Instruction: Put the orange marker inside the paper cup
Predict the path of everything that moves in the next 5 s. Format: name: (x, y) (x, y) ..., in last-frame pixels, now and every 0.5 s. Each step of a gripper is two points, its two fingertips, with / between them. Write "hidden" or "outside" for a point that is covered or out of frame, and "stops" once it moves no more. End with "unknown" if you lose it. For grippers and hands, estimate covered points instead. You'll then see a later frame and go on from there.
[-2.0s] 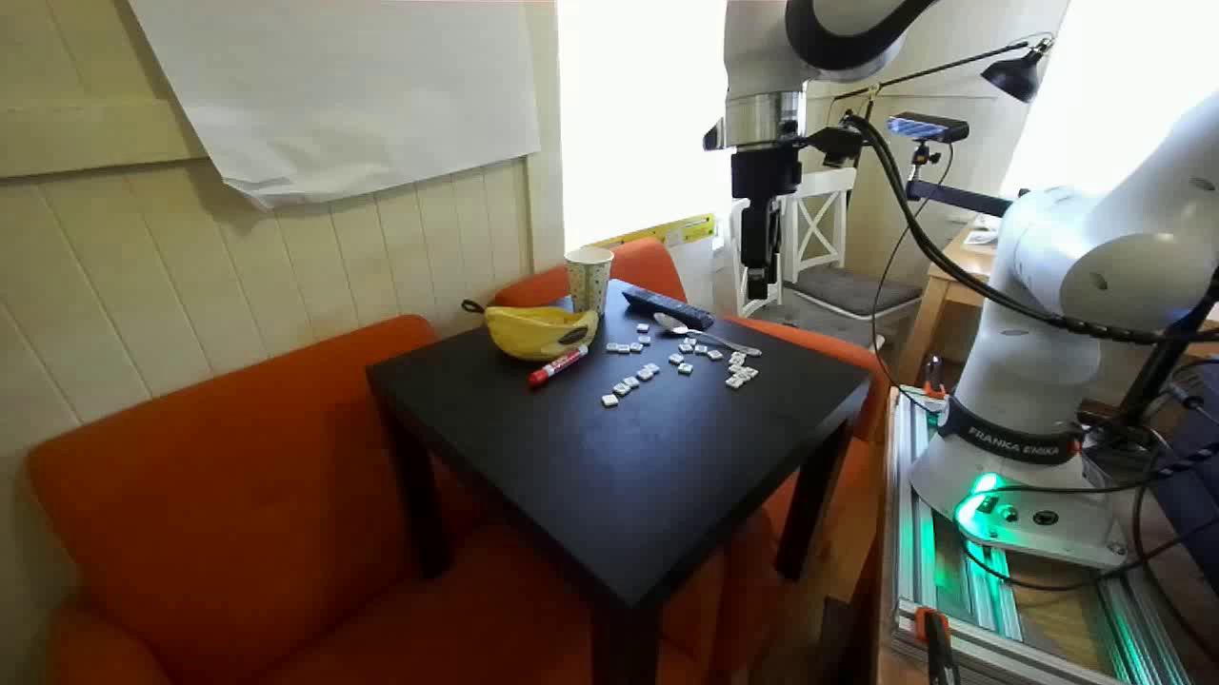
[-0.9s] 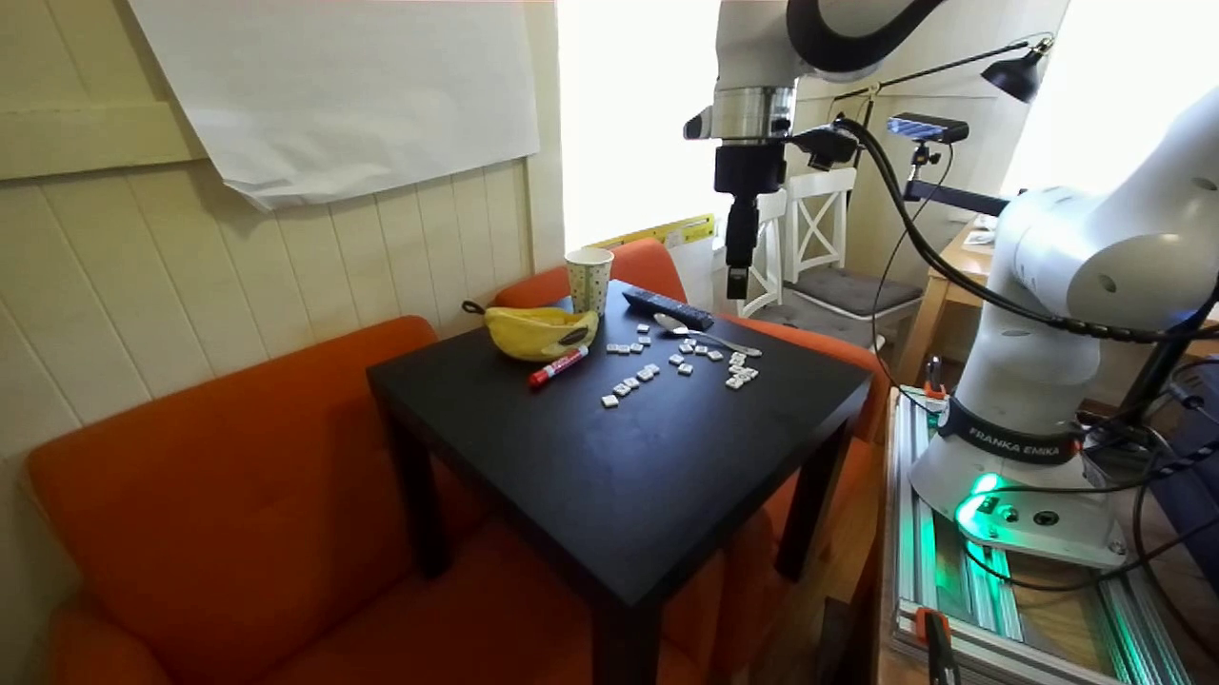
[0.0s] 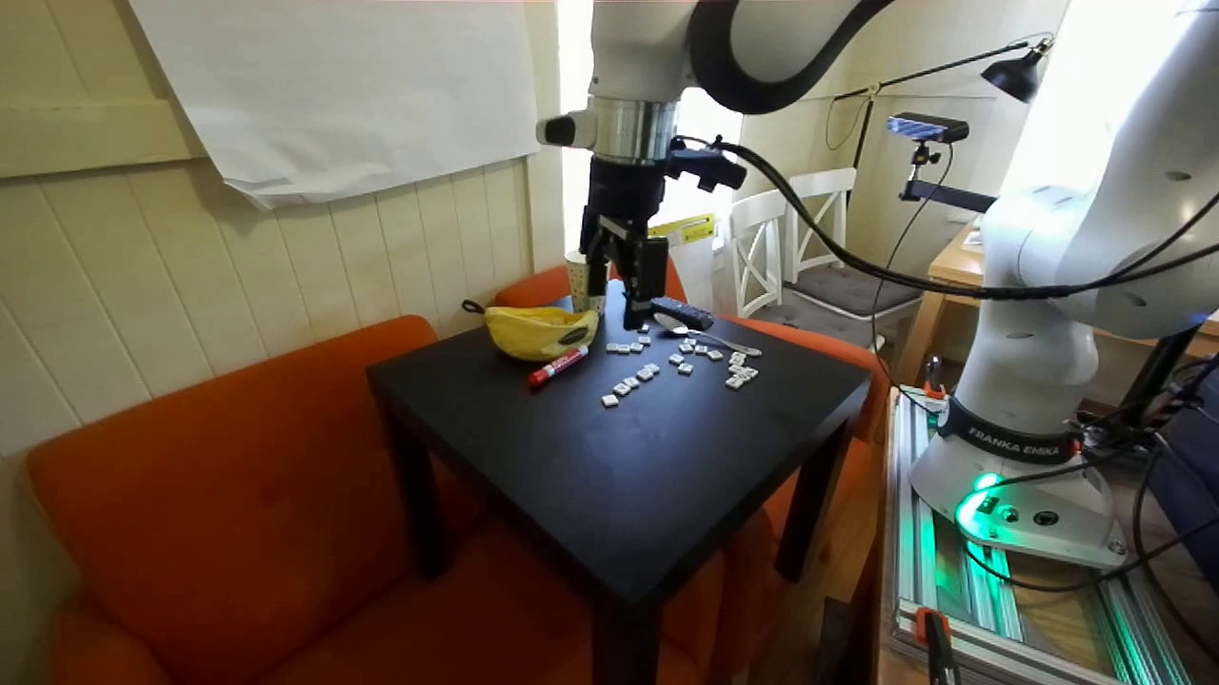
orange marker: (558, 365) (558, 365) (558, 365) (558, 365) (558, 365) (556, 365) (554, 364) (547, 345) (531, 291) (516, 237) (513, 215)
gripper: (597, 295)/(630, 327) (576, 297)/(608, 328) (529, 292)/(572, 327) (509, 308)/(555, 341) (522, 325)/(567, 354) (526, 352)/(569, 378) (532, 371)/(551, 383) (524, 358)/(532, 364) (507, 286)/(511, 292) (482, 218)/(481, 224) (492, 196)/(489, 202)

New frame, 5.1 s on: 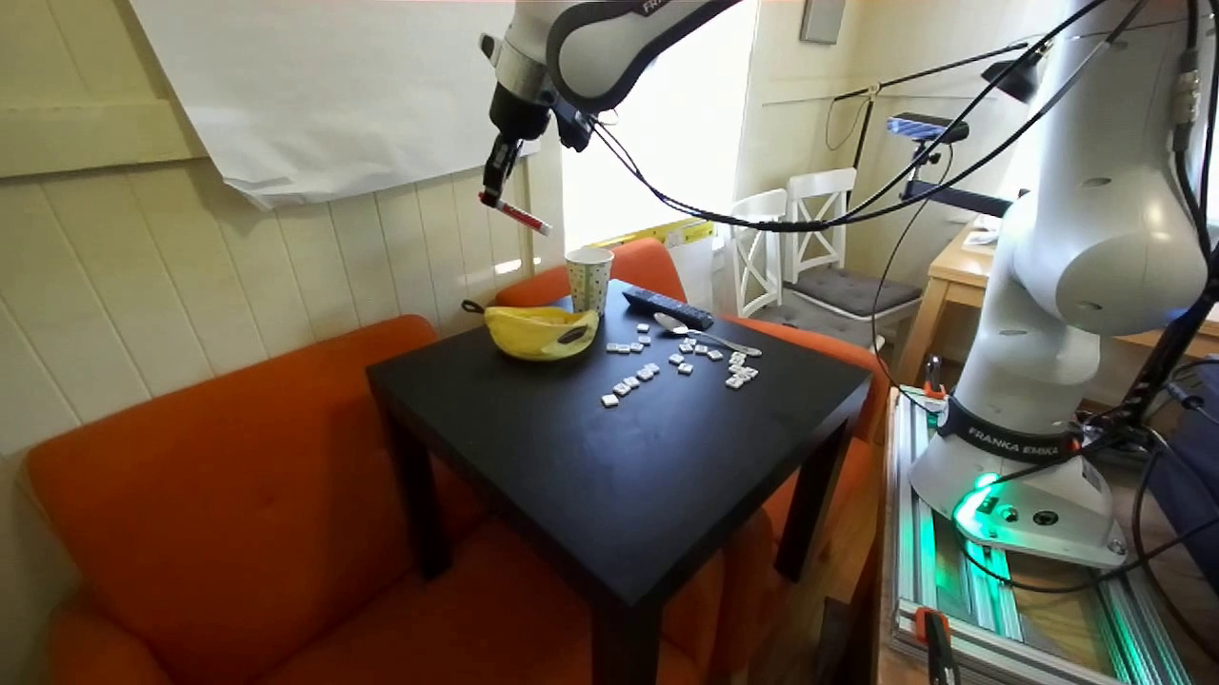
orange marker: (514, 213) (546, 206) (561, 207) (569, 208) (575, 210) (587, 215) (594, 214) (588, 220) (585, 227) (586, 238) (588, 250)
gripper: (492, 197)/(489, 202) (529, 187)/(524, 190) (547, 187)/(542, 188) (555, 187)/(550, 188) (563, 190)/(558, 190) (571, 193)/(567, 192) (583, 194)/(581, 191) (581, 201)/(580, 198) (570, 205)/(570, 203) (567, 198)/(566, 197) (573, 218)/(573, 218)

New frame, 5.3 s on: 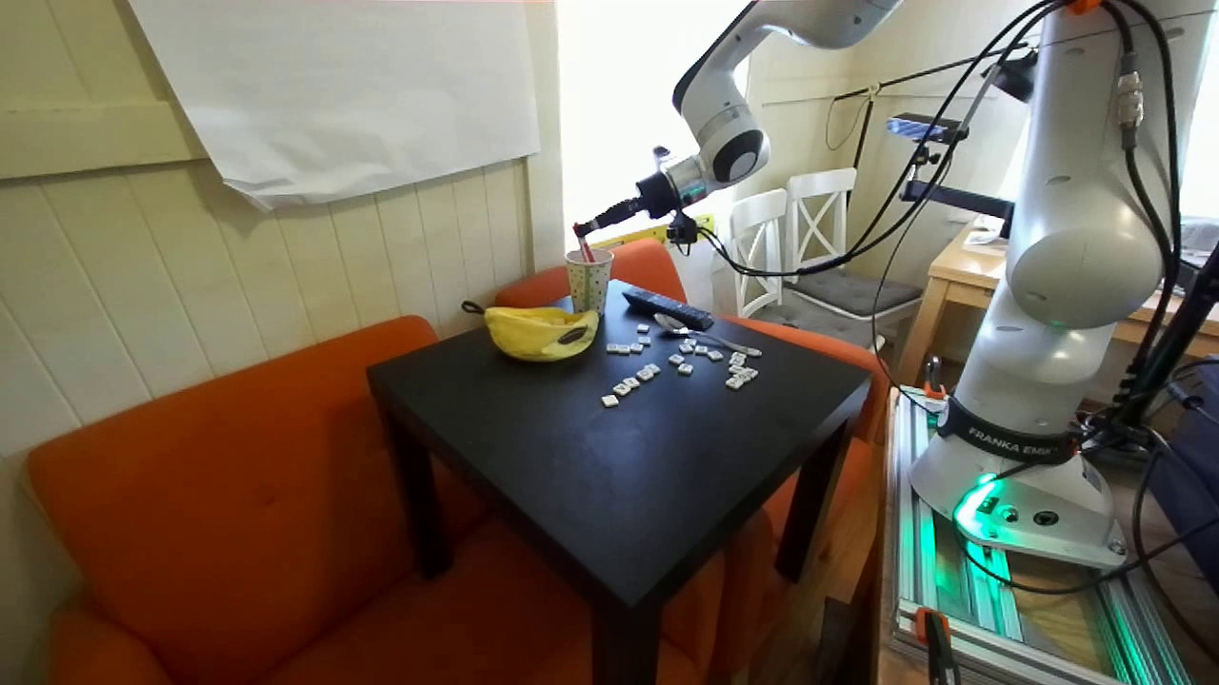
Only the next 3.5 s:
orange marker: (589, 257) (589, 268) (589, 275) (589, 279) stops
gripper: (580, 236)/(580, 236) (582, 249)/(582, 249) (582, 252)/(584, 252) (586, 221)/(594, 219) (592, 224)/(604, 220) (596, 213)/(602, 208) (638, 174)/(631, 174) (698, 191)/(691, 198)

